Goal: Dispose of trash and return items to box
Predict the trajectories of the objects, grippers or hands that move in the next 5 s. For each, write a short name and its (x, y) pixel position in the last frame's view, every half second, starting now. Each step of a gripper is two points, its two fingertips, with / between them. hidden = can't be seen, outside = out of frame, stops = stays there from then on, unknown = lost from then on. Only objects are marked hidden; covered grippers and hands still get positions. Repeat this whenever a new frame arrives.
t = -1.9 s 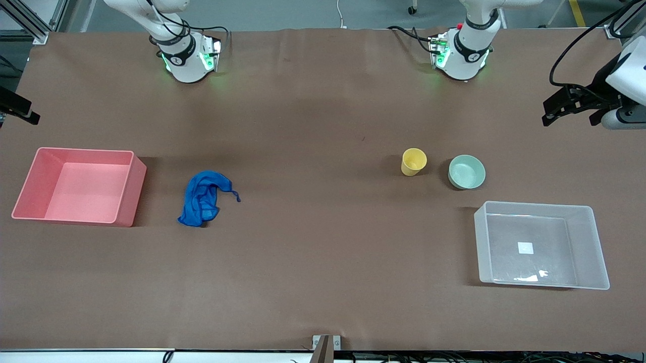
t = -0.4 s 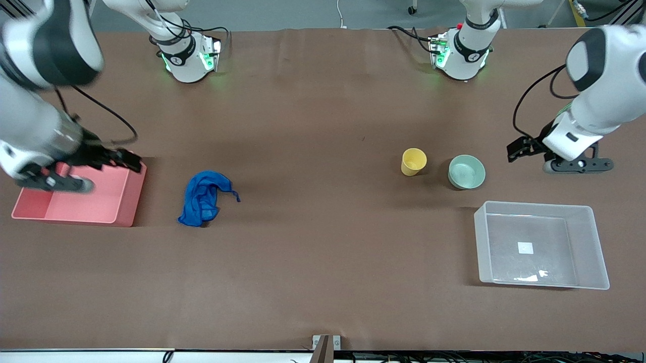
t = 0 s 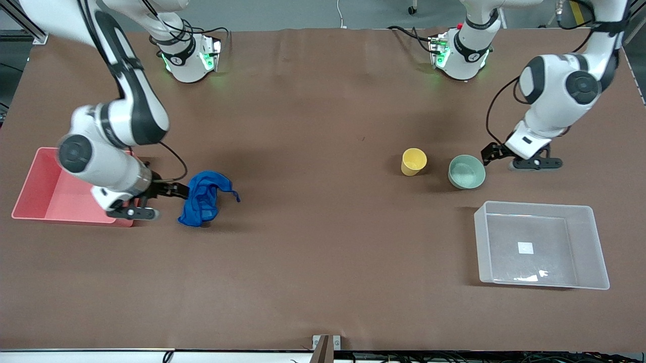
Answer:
blue cloth: (205, 198) (205, 198) (205, 197) (196, 193) (129, 179) (66, 173) (90, 175) (104, 178) (109, 181) stops
green bowl: (466, 171) (466, 171) (468, 171) (478, 179) (504, 205) (521, 242) (515, 245) stops
robot's left gripper: (485, 164)/(513, 164) (472, 170)/(495, 170) (478, 176)/(482, 176) (494, 177)/(496, 177) (519, 209)/(520, 209) (539, 246)/(540, 246) (529, 248)/(530, 248) (524, 248)/(534, 248) (537, 244)/(569, 246) (503, 179)/(538, 180) (449, 155)/(480, 157)
robot's right gripper: (157, 196)/(186, 197) (180, 205)/(205, 206) (187, 201)/(206, 202) (189, 200)/(194, 200) (114, 179)/(119, 180) (48, 175)/(54, 176) (80, 179)/(84, 180) (89, 180)/(102, 181) (44, 178)/(76, 180) (17, 149)/(53, 154) outside/(35, 123)

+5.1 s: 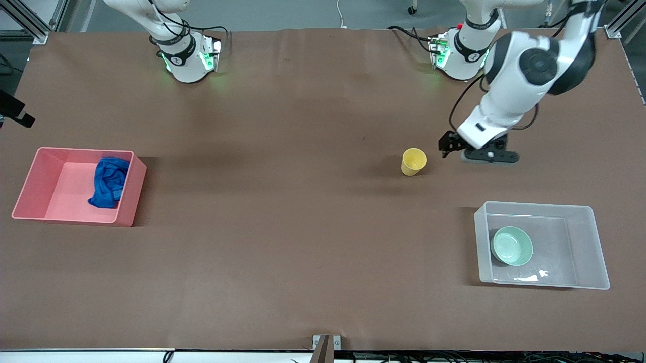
yellow cup: (413, 161) (413, 161) (413, 161) (430, 170) (461, 185) (480, 203) (498, 222) (515, 239) stops
robot's left gripper: (443, 156)/(474, 159) (417, 168)/(443, 172) (413, 167)/(429, 170) (422, 166)/(423, 166) (468, 186)/(469, 186) (524, 232)/(525, 232) (536, 243)/(537, 243) (524, 241)/(530, 241) (533, 243)/(562, 244) (533, 162)/(570, 166) (538, 119)/(579, 122)

